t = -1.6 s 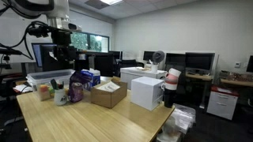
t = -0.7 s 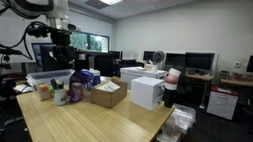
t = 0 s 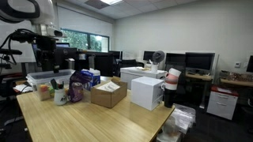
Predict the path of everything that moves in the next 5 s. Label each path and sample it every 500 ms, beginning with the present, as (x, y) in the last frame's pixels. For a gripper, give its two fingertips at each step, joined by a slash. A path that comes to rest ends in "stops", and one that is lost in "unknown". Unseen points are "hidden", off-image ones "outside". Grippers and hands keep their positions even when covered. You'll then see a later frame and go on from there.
gripper: (56, 73)/(46, 71) (55, 67)/(44, 67) (54, 67)/(44, 67) (58, 63)/(48, 63) (55, 62)/(46, 65) (49, 66)/(40, 69) (48, 68)/(40, 70) (48, 68)/(40, 70) (48, 68)/(40, 70) (48, 68)/(40, 70) (49, 65)/(41, 67)

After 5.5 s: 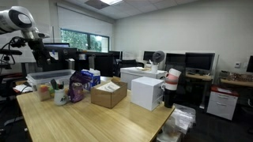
gripper: (50, 64)/(43, 65) (49, 66)/(43, 66) (47, 68)/(42, 68) (46, 70)/(42, 70) (47, 73)/(42, 73) (47, 76)/(43, 75) (47, 77)/(44, 77) (46, 77)/(45, 77) (47, 75)/(46, 75) (48, 73)/(47, 73) (48, 72)/(47, 71)

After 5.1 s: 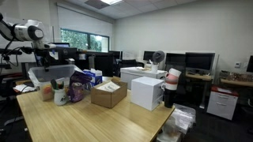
clear plastic bin: (55, 82) (54, 80) (53, 80) (53, 79) (53, 79) (54, 78) (54, 77) (54, 77) (55, 77) (57, 77) (58, 77)
colorful toy blocks: (52, 90) (52, 89) (51, 88) (51, 88) (51, 87) (51, 87) (51, 86) (51, 86) (52, 86) stops
gripper: (47, 72)/(47, 71) (47, 70)/(46, 70) (46, 69)/(45, 68) (45, 67)/(45, 67) (46, 66)/(45, 66) (46, 65)/(46, 65) (47, 65)/(47, 64) (47, 64)/(47, 64) (48, 64)/(47, 63) (50, 64)/(50, 63) (52, 64)/(51, 63)

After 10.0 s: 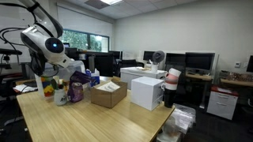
gripper: (53, 65)/(53, 64) (52, 66)/(52, 65) (52, 66)/(51, 65) (51, 66)/(51, 65) (54, 68)/(53, 63) (58, 72)/(56, 63) (60, 73)/(57, 62) (59, 69)/(55, 60) (57, 66)/(52, 59) (58, 69)/(53, 65) (55, 61)/(50, 61)

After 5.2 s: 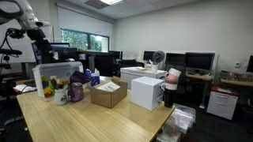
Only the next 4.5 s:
gripper: (52, 57)/(47, 57) (49, 52)/(43, 54) (49, 53)/(42, 55) (53, 57)/(46, 59) (55, 60)/(49, 62) (55, 63)/(51, 64) (54, 64)/(53, 64) (54, 64)/(54, 64) (56, 63)/(53, 64) (58, 62)/(53, 64)

